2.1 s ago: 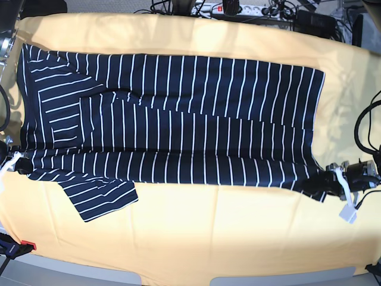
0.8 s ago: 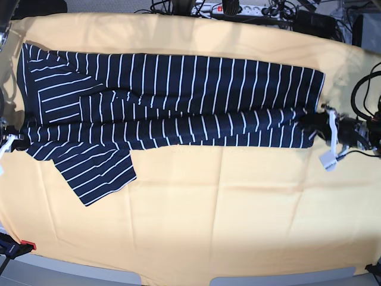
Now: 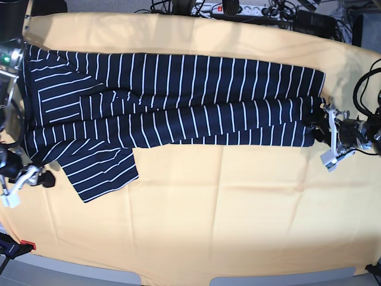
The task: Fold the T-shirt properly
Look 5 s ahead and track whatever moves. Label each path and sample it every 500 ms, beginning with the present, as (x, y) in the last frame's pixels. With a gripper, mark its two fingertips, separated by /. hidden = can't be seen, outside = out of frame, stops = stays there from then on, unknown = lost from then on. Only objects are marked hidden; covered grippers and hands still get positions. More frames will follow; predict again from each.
navy striped T-shirt: (161, 108) (161, 108) (162, 108) (165, 105) (169, 100) stops
robot's left gripper: (314, 137)/(304, 124) (321, 136)/(310, 124) (318, 138)/(308, 126) (313, 138)/(303, 126) (313, 138)/(304, 126) (321, 152)/(311, 141) (339, 167)/(328, 156) (364, 182)/(351, 174) outside (349, 135)/(341, 137) (335, 129)/(327, 131)
robot's right gripper: (54, 188)/(42, 187) (82, 180)/(68, 178) (93, 179)/(92, 179) (106, 151)/(105, 152) (94, 89)/(94, 91) (78, 79)/(77, 80) (67, 73)/(65, 75) (73, 90)/(63, 107) (79, 106)/(79, 106) (88, 100)/(87, 100) (87, 108)/(86, 109)

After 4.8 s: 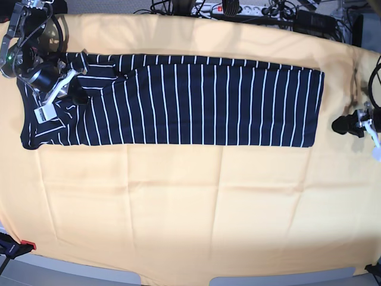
navy striped T-shirt: (169, 101) (169, 101) (169, 101) (169, 101) (181, 104) (199, 109) (199, 109) (180, 107) (166, 106) (164, 106) (161, 106)
robot's left gripper: (343, 129)/(335, 130) (323, 121)/(315, 120) (314, 117)/(306, 116) (307, 118)/(299, 117) (295, 117)/(295, 117) (327, 136)/(326, 136) (333, 134)/(332, 134) (270, 139)/(269, 138) (229, 129)/(229, 128) (211, 132)/(206, 125) (212, 133)/(206, 122)
robot's right gripper: (87, 105)/(87, 106) (86, 109)/(86, 109) (86, 109)/(85, 110) (86, 109)/(85, 110) (86, 111)/(86, 111) (93, 130)/(83, 134) (94, 128)/(84, 133) (94, 128)/(84, 133) (94, 126)/(85, 130) stops

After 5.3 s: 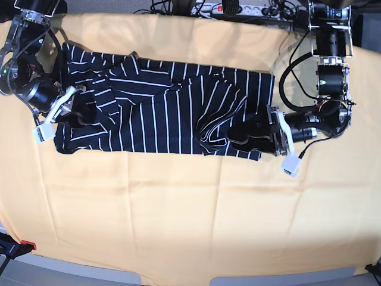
navy striped T-shirt: (160, 106) (160, 106) (160, 106) (159, 106) (159, 106) (160, 106) (162, 107) (153, 108) (123, 111) (146, 112) (165, 114)
robot's left gripper: (235, 146)/(229, 137) (243, 140)/(243, 139) (217, 119)/(217, 119) (211, 129)/(211, 129) (237, 122)/(237, 122) (236, 124)/(236, 123) (236, 124)/(235, 124) (234, 131)/(234, 131) (273, 155)/(273, 155) (268, 131)/(268, 131) (268, 131)/(268, 131)
robot's right gripper: (94, 124)/(85, 129) (95, 125)/(86, 129) (95, 126)/(86, 130) (95, 129)/(86, 133) (52, 125)/(36, 126) (69, 100)/(59, 98) (110, 101)/(101, 104) (103, 107)/(101, 107) (48, 125)/(46, 125) (104, 126)/(101, 127) (183, 134)/(180, 136)

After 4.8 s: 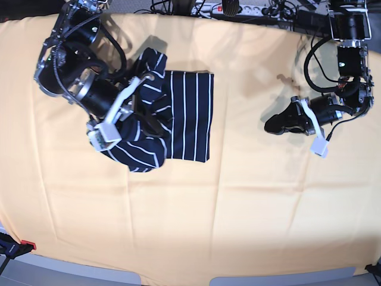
navy striped T-shirt: (160, 112) (173, 116) (187, 116) (189, 116) (189, 116) (189, 116) (189, 116) (188, 117) (188, 118) stops
robot's left gripper: (268, 131)/(268, 131) (268, 131)/(268, 131) (284, 135)/(284, 135) (267, 120)/(267, 120) (204, 83)/(204, 82) (220, 70)/(219, 69) (243, 69)/(243, 69) (208, 74)/(208, 74) (214, 78)/(214, 78) (214, 78)/(214, 78) (232, 75)/(232, 75)
robot's right gripper: (160, 136)/(157, 138) (220, 119)/(205, 135) (253, 140)/(238, 169) (162, 170)/(161, 170) (139, 177)/(139, 178) (144, 164)/(143, 164) (138, 165)/(137, 165) (155, 165)/(155, 166) (148, 172)/(147, 172) (137, 152)/(137, 153) (127, 169)/(126, 170)

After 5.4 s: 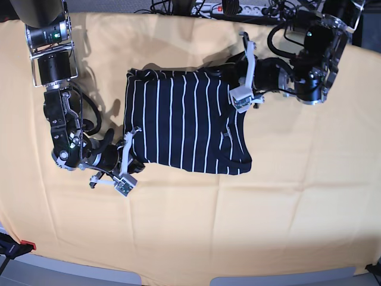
navy striped T-shirt: (185, 120) (185, 121) (180, 129) (178, 138) (178, 139) (178, 139) stops
robot's left gripper: (208, 70)/(208, 69) (213, 68)/(213, 67) (219, 113)/(219, 112) (218, 176)/(217, 176) (241, 185)/(241, 184) (224, 142)/(224, 141) (200, 109)/(200, 108) (197, 89)/(197, 89) (226, 107)/(226, 107) (245, 134)/(245, 134) (274, 120)/(274, 119)
robot's right gripper: (148, 169)/(147, 169) (146, 163)/(146, 164) (147, 137)/(146, 138) (140, 98)/(139, 98) (114, 107)/(113, 107) (126, 133)/(126, 133) (155, 159)/(154, 160) (143, 170)/(143, 171) (124, 196)/(123, 196) (108, 158)/(108, 158) (79, 101)/(78, 102)

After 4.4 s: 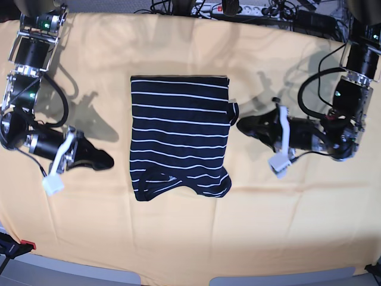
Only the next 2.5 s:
robot's left gripper: (239, 124)/(238, 123) (272, 130)/(272, 130) (288, 63)/(288, 62) outside outside outside
robot's right gripper: (112, 171)/(111, 172) (87, 113)/(86, 114) (73, 34)/(72, 34) outside outside outside

